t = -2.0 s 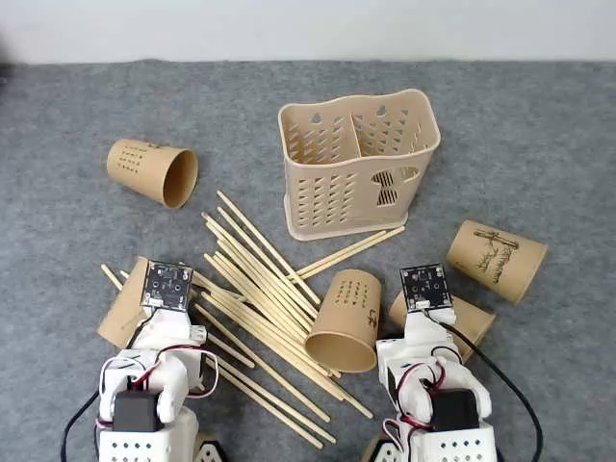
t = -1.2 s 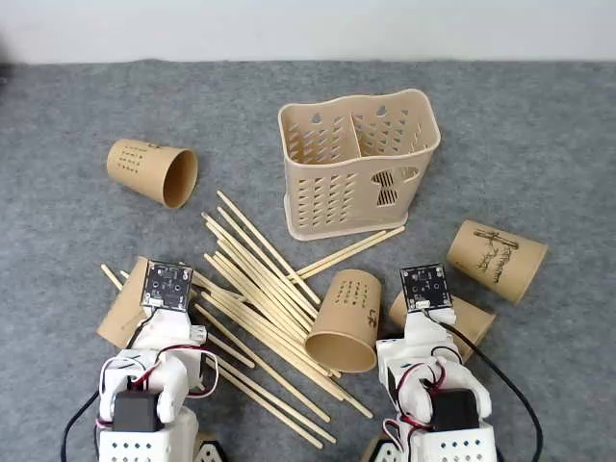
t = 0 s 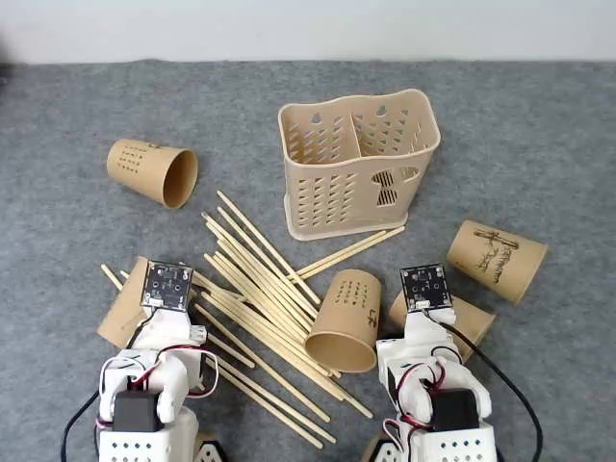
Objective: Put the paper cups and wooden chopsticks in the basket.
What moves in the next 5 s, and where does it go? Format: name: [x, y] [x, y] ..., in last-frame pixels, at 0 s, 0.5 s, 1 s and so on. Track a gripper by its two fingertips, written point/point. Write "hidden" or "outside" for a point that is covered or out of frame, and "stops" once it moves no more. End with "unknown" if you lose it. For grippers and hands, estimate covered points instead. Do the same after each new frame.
brown paper cup: [443, 320] [443, 320] [443, 318] [447, 311] [446, 311] [445, 312] [444, 314] [445, 299] [446, 284] [471, 281] [469, 290]
brown paper cup: [498, 260] [498, 260] [498, 260] [498, 260] [498, 260] [498, 260] [498, 260] [500, 260] [501, 261] [528, 233] [535, 225]
right gripper: [387, 333]/[423, 325] [387, 333]/[423, 325] [390, 329]/[427, 323] [407, 310]/[443, 310] [424, 310]/[459, 313] [442, 315]/[475, 319] [460, 320]/[491, 325] [452, 315]/[479, 320] [445, 310]/[468, 314] [469, 310]/[482, 310] [474, 310]/[483, 307]

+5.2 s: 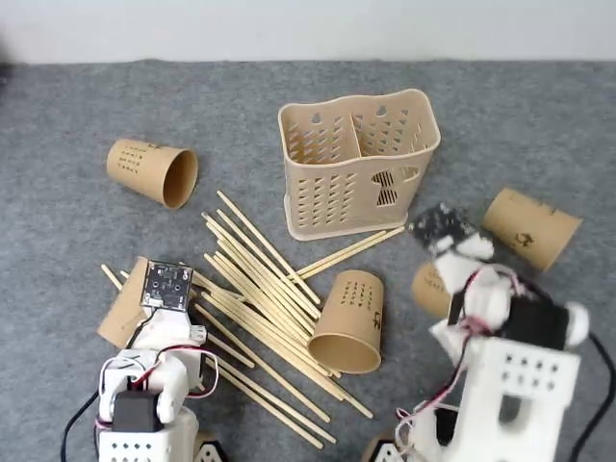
brown paper cup: [460, 296] [456, 301] [450, 303] [440, 296] [430, 289] [425, 287] stops
brown paper cup: [532, 228] [532, 228] [532, 228] [532, 228] [532, 228] [532, 228] [532, 228] [533, 222] [534, 211] [535, 200] [526, 205]
right gripper: [472, 310]/[480, 306] [463, 311]/[471, 307] [457, 308]/[467, 303] [466, 290]/[485, 281] [475, 272]/[503, 259] [506, 251]/[538, 246] [526, 241]/[556, 243] [530, 235]/[555, 236] [535, 226]/[553, 226] [540, 217]/[551, 215] [535, 220]/[544, 217]

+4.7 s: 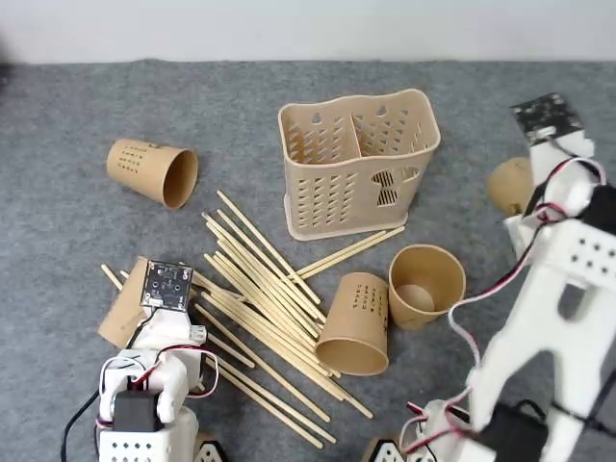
brown paper cup: [535, 195] [519, 212] [503, 229] [538, 173] [493, 225] [472, 243] [452, 261] [431, 279] stops
right gripper: [542, 214]/[551, 211] [531, 224]/[539, 220] [520, 235]/[528, 230] [541, 196]/[551, 192] [502, 235]/[512, 230] [488, 250]/[498, 244] [474, 264]/[483, 258] [459, 279]/[469, 272] [414, 293]/[439, 271] [384, 337]/[398, 309] [363, 366]/[369, 335]

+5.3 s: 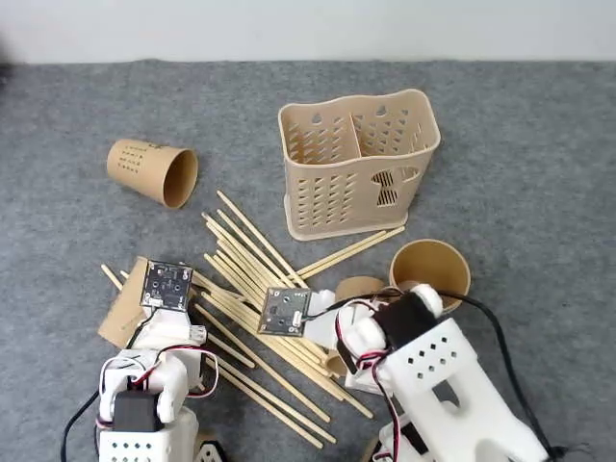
brown paper cup: [361, 328] [353, 321] [350, 304] [341, 303] [365, 296] [390, 289] [399, 294] [409, 289] [423, 274] [430, 276] [427, 278]
right gripper: [358, 370]/[362, 339] [355, 350]/[358, 333] [356, 321]/[360, 313] [358, 304]/[363, 295] [389, 295]/[396, 287] [420, 287]/[429, 278] [427, 286]/[436, 279] [433, 280]/[443, 275] [447, 264]/[458, 261] [464, 249]/[483, 248] [452, 262]/[481, 256]

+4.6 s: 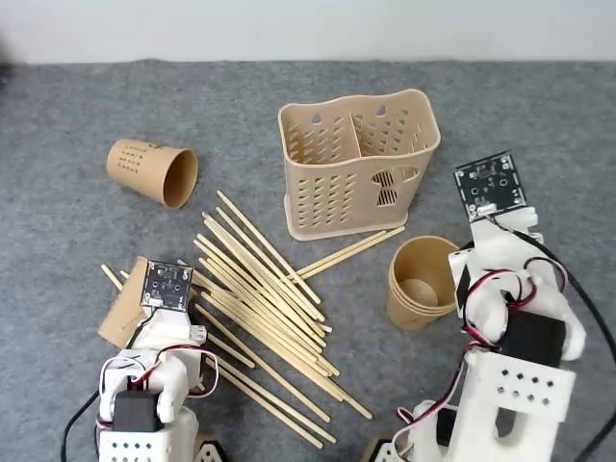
brown paper cup: [139, 306] [139, 306] [141, 306] [142, 305] [150, 312] [167, 321] [172, 314] [173, 311] [153, 327] [128, 334] [104, 342]
left gripper: [171, 310]/[181, 311] [171, 310]/[181, 311] [139, 299]/[169, 309] [104, 283]/[153, 314] [87, 281]/[138, 323] [98, 298]/[157, 337] [93, 288]/[150, 323] [92, 281]/[149, 313] [108, 287]/[167, 316] [106, 273]/[163, 302] [73, 281]/[127, 308]
right gripper: [464, 246]/[486, 246] [449, 266]/[480, 258] [441, 276]/[467, 271] [438, 280]/[462, 275] stops

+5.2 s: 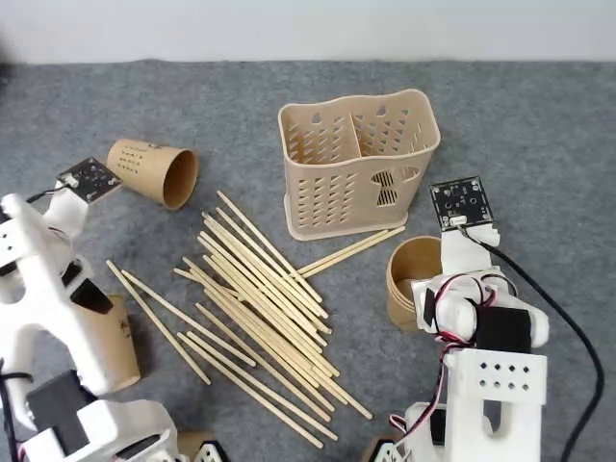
brown paper cup: [99, 345] [58, 354] [31, 364] [17, 372] hidden [10, 366] [5, 344] [58, 295] [152, 239] [245, 183] [332, 198]
left gripper: [56, 286]/[110, 312] [54, 310]/[111, 339] [19, 298]/[67, 323] [19, 332]/[56, 349] [25, 352]/[45, 364] [31, 349]/[42, 356] [32, 309]/[40, 315] [88, 262]/[96, 267] [184, 220]/[192, 225] [279, 178]/[289, 183] [368, 198]/[376, 204]
right gripper: [435, 283]/[458, 278] [435, 283]/[458, 278] [435, 283]/[458, 278] [432, 283]/[455, 279] [429, 284]/[452, 280] [427, 285]/[450, 280] [427, 285]/[450, 280] [451, 282]/[476, 282] [492, 277]/[520, 285] [532, 271]/[563, 288] [552, 273]/[582, 293]

